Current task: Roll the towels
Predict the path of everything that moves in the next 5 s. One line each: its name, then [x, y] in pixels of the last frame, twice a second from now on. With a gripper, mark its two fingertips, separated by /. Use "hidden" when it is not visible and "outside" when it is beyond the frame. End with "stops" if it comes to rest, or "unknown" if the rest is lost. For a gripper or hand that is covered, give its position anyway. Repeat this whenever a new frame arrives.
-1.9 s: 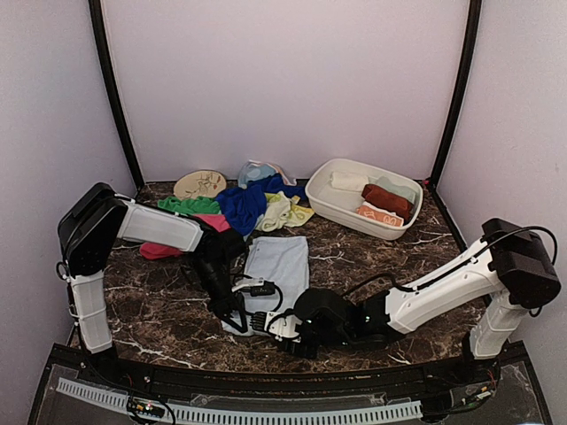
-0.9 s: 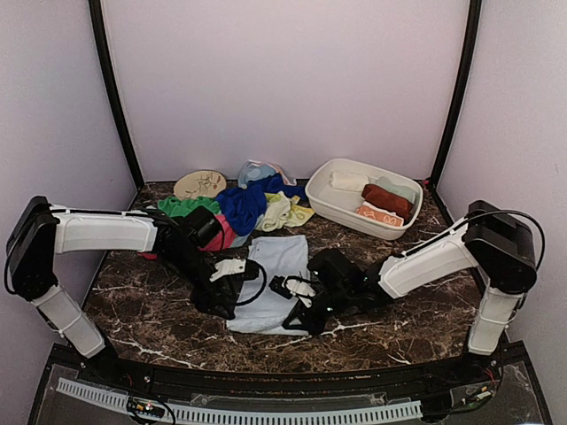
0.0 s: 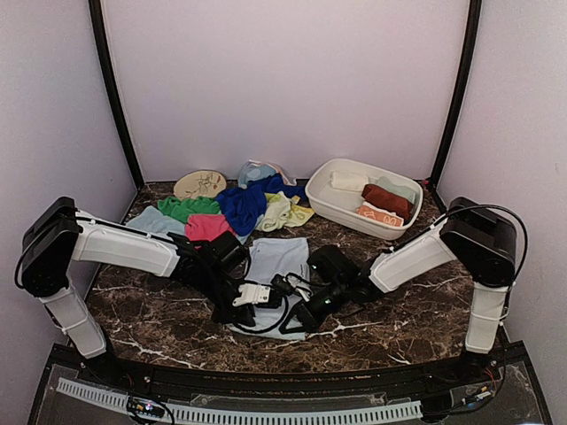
robot's left gripper: [253, 319]/[252, 324] [254, 318]/[254, 320] [258, 319]/[258, 321] [259, 317]/[258, 322] [231, 287]/[230, 304] [248, 306]/[241, 329] [248, 312]/[246, 323] [251, 287]/[242, 323] [255, 318]/[250, 333] [254, 319]/[253, 321] [247, 328]/[246, 329]
robot's right gripper: [282, 332]/[282, 331] [291, 323]/[298, 312] [288, 343]/[290, 322] [279, 330]/[280, 319] [279, 325]/[279, 323] [275, 324]/[275, 323] [277, 326]/[277, 326] [279, 325]/[279, 325] [279, 325]/[279, 325] [283, 321]/[285, 319] [335, 248]/[367, 232]

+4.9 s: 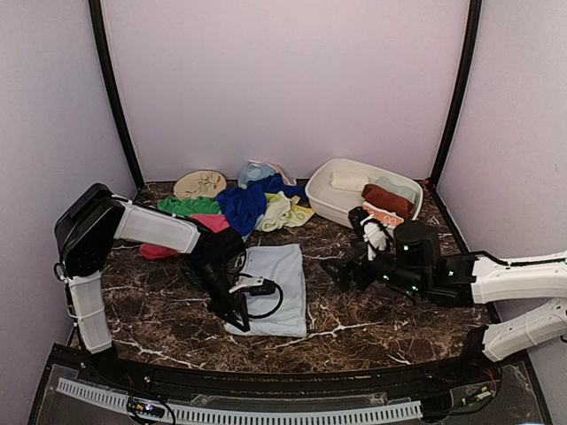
light blue towel: [270, 291] [270, 290] [269, 290] [267, 287] [265, 278] [265, 274] [266, 271] [266, 270] stops
robot's left gripper: [247, 328]/[247, 329] [247, 325]/[247, 326] [247, 324]/[247, 324] [246, 321]/[248, 322] [224, 295]/[225, 309] [229, 286]/[226, 307] [247, 292]/[243, 314] [248, 296]/[245, 314] [249, 297]/[249, 298] stops
robot's right gripper: [323, 262]/[352, 241] [317, 321]/[328, 285] [274, 342]/[271, 323] [266, 333]/[265, 325] [272, 324]/[272, 324] [266, 310]/[266, 310] [263, 302]/[264, 303] [264, 300]/[264, 300] [267, 293]/[274, 295] [308, 264]/[336, 246] [295, 317]/[302, 284]

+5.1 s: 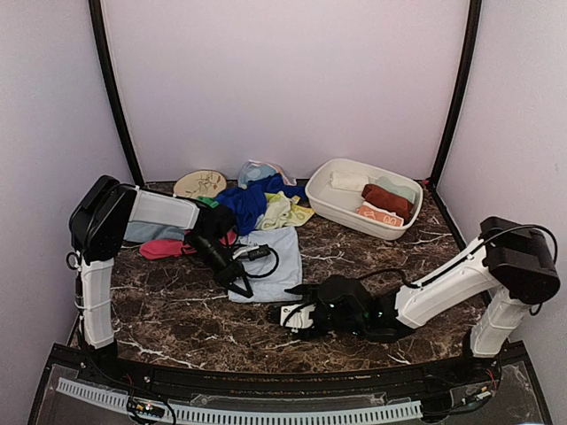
light blue towel: [268, 266] [267, 265] [265, 265] [268, 272] [273, 281] [272, 286] [269, 291] [266, 295] [265, 291] [264, 286] [266, 282]
robot's left gripper: [250, 296]/[250, 297] [248, 295]/[249, 297] [221, 281]/[221, 289] [240, 288]/[236, 305] [247, 296]/[244, 312] [255, 299]/[255, 301] [245, 317]/[245, 319] [249, 320]/[249, 321] [249, 319]/[249, 320] [227, 286]/[228, 294] [235, 280]/[233, 296]
robot's right gripper: [284, 321]/[286, 291] [269, 301]/[269, 289] [264, 289]/[265, 287] [265, 304]/[266, 304] [267, 304]/[268, 305] [273, 296]/[279, 296] [320, 230]/[349, 216] [296, 325]/[302, 292] [264, 334]/[263, 316] [263, 309]/[263, 306] [262, 296]/[263, 295]

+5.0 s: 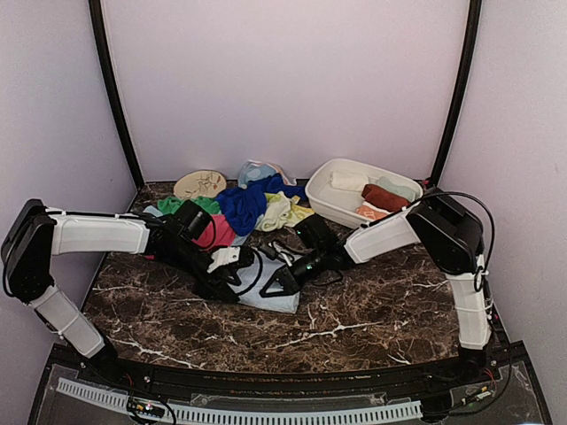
light blue towel: [267, 282] [270, 282] [276, 283] [282, 283] [284, 283] [284, 282] [279, 279] [268, 274] [264, 279] [268, 300] [268, 301]
robot's left gripper: [239, 283]/[237, 300] [252, 286]/[250, 299] [261, 289]/[260, 294] [265, 293]/[264, 297] [269, 295]/[270, 297] [269, 296]/[270, 297] [267, 297]/[268, 299] [224, 261]/[227, 266] [229, 280]/[227, 295] [250, 290]/[245, 309] [238, 270]/[235, 291]
robot's right gripper: [263, 296]/[264, 296] [267, 296]/[268, 296] [272, 293]/[278, 291] [312, 272]/[335, 251] [321, 284]/[344, 247] [289, 327]/[287, 300] [283, 306]/[284, 290] [269, 290]/[270, 285] [263, 294]/[265, 292] [268, 308]/[270, 309] [270, 307]/[271, 308]

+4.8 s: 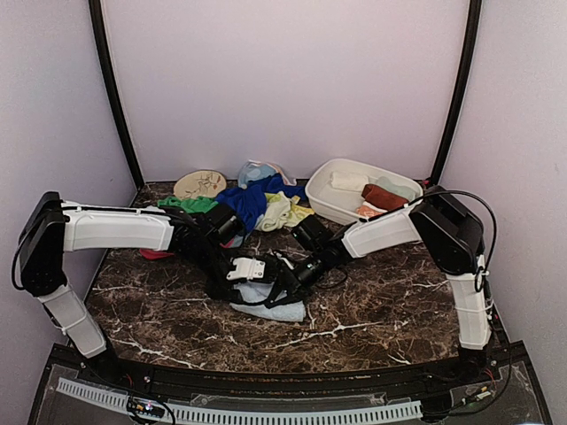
light blue towel: [268, 301] [268, 300] [268, 300] [269, 298] [270, 296] [268, 295] [261, 296] [249, 299] stops
robot's left gripper: [244, 281]/[240, 302] [251, 276]/[247, 298] [257, 301]/[256, 305] [258, 299]/[257, 302] [261, 301]/[261, 302] [261, 302]/[261, 303] [254, 302]/[254, 303] [231, 276]/[233, 283] [206, 234]/[209, 246] [230, 281]/[228, 297] [247, 288]/[244, 306]
robot's right gripper: [270, 308]/[271, 309] [270, 307]/[271, 307] [271, 304]/[272, 305] [292, 291]/[301, 290] [341, 229]/[372, 217] [291, 325]/[294, 292] [271, 304]/[270, 291] [259, 304]/[260, 297] [254, 307]/[256, 302] stops

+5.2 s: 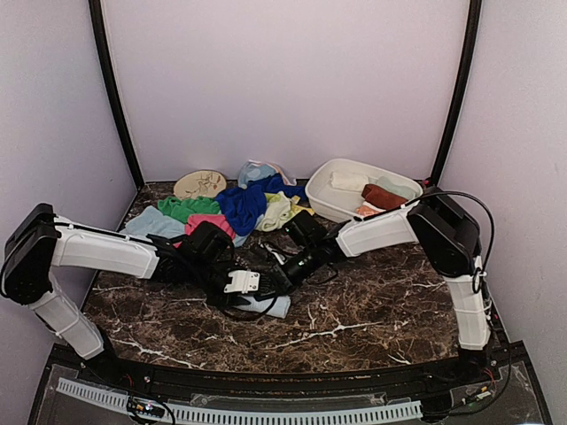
light blue towel: [252, 302] [277, 287] [343, 145] [350, 144] [356, 172] [371, 155] [353, 174] [338, 191] [338, 194] stops
robot's left gripper: [249, 284]/[247, 301] [234, 241]/[240, 268] [186, 199]/[204, 225] [166, 204]/[185, 226] [166, 210]/[185, 230] [168, 217]/[187, 236] stops
robot's right gripper: [257, 301]/[260, 300] [284, 284]/[287, 285] [349, 140]/[352, 142] [349, 158]/[353, 155] [356, 171]/[360, 167] [381, 151]/[384, 148] [343, 187]/[346, 183] [343, 198]/[345, 194] [344, 200]/[346, 195] [342, 200]/[350, 190] [334, 180]/[346, 171]

